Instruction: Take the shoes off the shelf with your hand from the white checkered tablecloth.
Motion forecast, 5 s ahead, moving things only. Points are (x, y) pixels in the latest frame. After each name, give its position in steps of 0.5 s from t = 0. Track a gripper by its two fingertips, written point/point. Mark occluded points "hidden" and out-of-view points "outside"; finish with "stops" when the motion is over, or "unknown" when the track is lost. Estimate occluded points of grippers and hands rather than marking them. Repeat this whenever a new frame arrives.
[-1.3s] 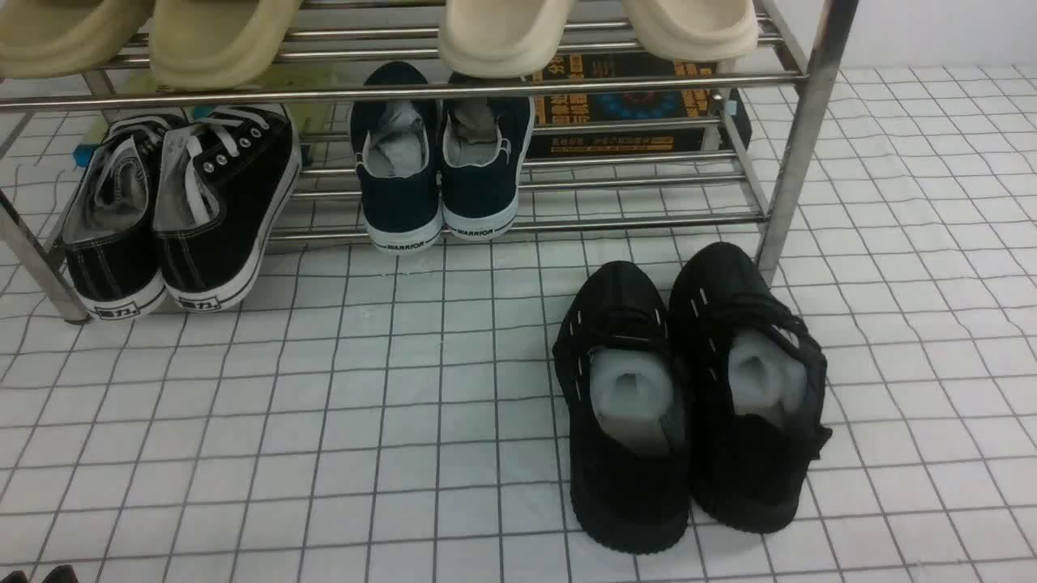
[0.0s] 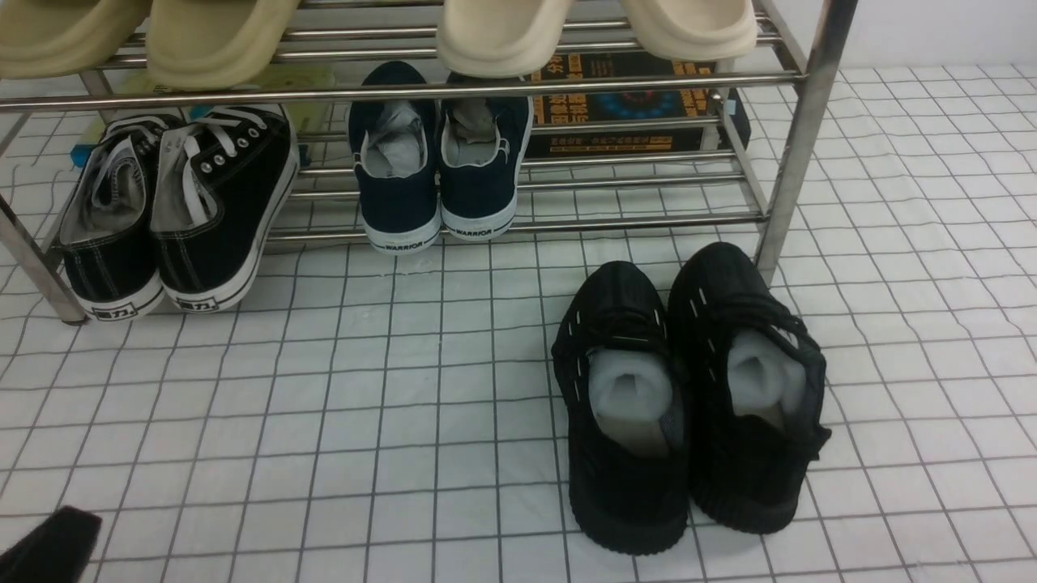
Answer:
black canvas sneaker with white laces: (120, 212) (120, 212) (120, 212) (120, 212) (120, 212) (120, 212) (106, 284) (89, 374) (72, 464) stops
robot's left gripper: (72, 530)/(75, 519) outside (30, 183)/(32, 182) (26, 204)/(72, 194) (28, 240)/(98, 227) (66, 253)/(73, 251) outside outside outside/(6, 500) (103, 232)/(153, 205) (160, 268)/(197, 246)

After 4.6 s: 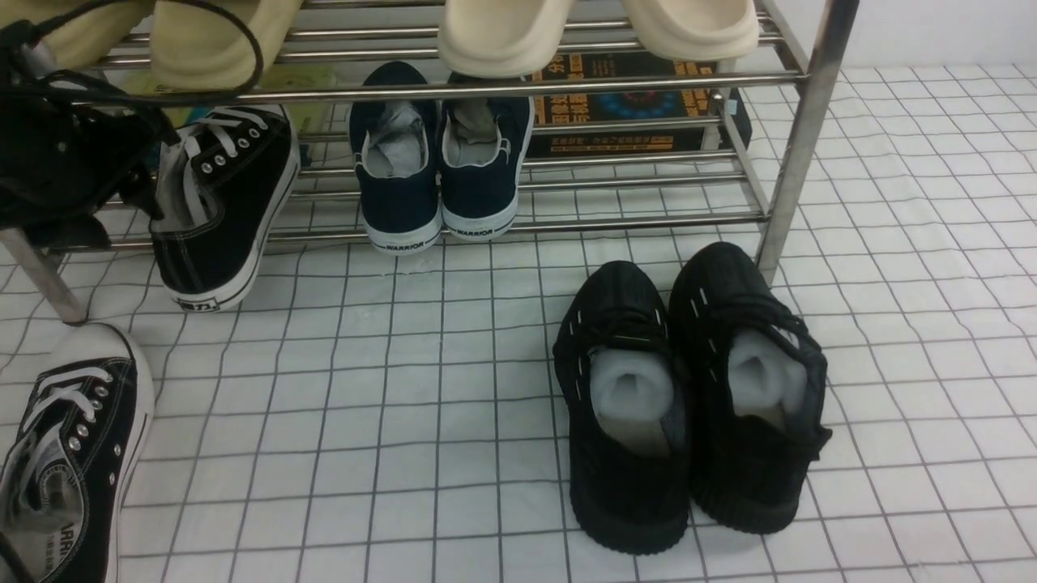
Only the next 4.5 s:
black canvas sneaker with white laces: (224, 202) (225, 207) (157, 293) (177, 378) (198, 434) (207, 449) stops
robot's left gripper: (117, 236)/(164, 210) (168, 267)/(193, 251) (94, 355)/(100, 354) (137, 474)/(143, 471) (107, 490)/(146, 476) (26, 464)/(50, 460) (83, 477)/(83, 477) (66, 505)/(68, 505) outside outside

